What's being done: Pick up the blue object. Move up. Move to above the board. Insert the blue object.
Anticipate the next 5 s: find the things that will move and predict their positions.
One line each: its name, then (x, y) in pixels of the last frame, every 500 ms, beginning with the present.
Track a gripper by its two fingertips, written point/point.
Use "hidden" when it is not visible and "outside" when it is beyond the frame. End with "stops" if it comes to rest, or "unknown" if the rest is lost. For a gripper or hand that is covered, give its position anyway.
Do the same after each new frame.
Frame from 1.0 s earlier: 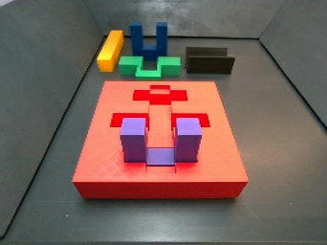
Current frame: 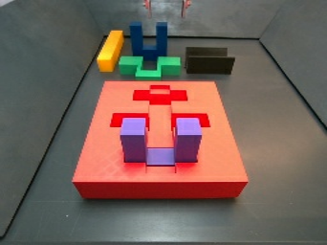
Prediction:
blue U-shaped block: (149, 41) (149, 41) (149, 41) (152, 41) (153, 39) (151, 33) (149, 27) (150, 14) hidden hidden hidden
gripper: (182, 16)/(151, 17) (181, 23)/(151, 23) (180, 33)/(150, 33) (171, 36)/(158, 37) (173, 33)/(160, 33) (171, 35)/(158, 35) (170, 30)/(156, 30) outside outside outside outside

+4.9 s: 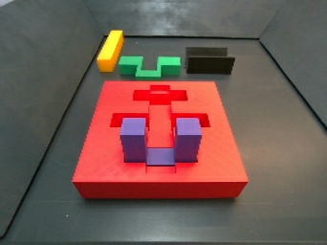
blue U-shaped block: hidden hidden (147, 0) (153, 29) (158, 59) (164, 69) (166, 71) (164, 71) (162, 72) stops
gripper: outside outside outside (201, 31)/(177, 31) (192, 52)/(169, 52) (196, 61)/(174, 61) (196, 63)/(175, 63) (191, 63)/(170, 63) stops

